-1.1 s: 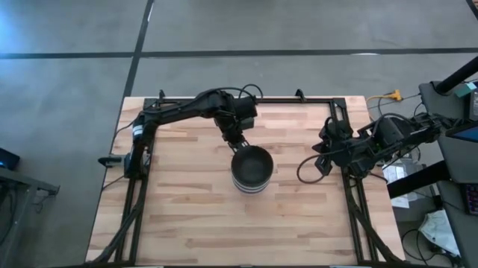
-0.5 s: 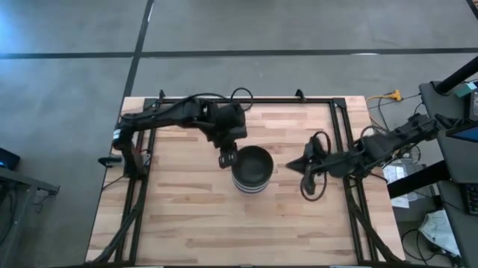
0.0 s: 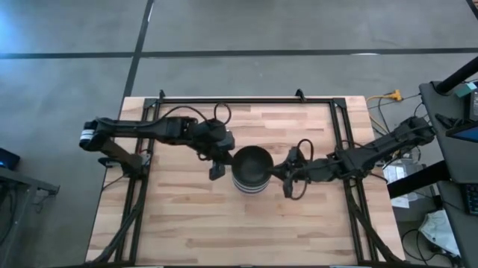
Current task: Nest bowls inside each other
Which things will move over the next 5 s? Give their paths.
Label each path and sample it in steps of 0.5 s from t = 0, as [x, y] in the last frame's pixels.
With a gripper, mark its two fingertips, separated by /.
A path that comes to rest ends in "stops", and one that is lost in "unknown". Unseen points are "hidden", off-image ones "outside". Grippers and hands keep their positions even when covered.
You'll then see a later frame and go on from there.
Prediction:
robot's left gripper: [236, 162]/[236, 162] [233, 164]/[233, 164] [232, 155]/[232, 155] [202, 112]/[202, 112] [137, 103]/[137, 103] [136, 121]/[136, 121] [168, 136]/[168, 136] [182, 150]/[182, 150] [191, 161]/[191, 161] stops
robot's right gripper: [267, 170]/[267, 170] [267, 170]/[267, 170] [260, 163]/[260, 163] [272, 108]/[272, 108] [356, 89]/[356, 89] [372, 103]/[372, 103] [335, 124]/[335, 124] [305, 145]/[305, 145] [299, 156]/[299, 156] stops

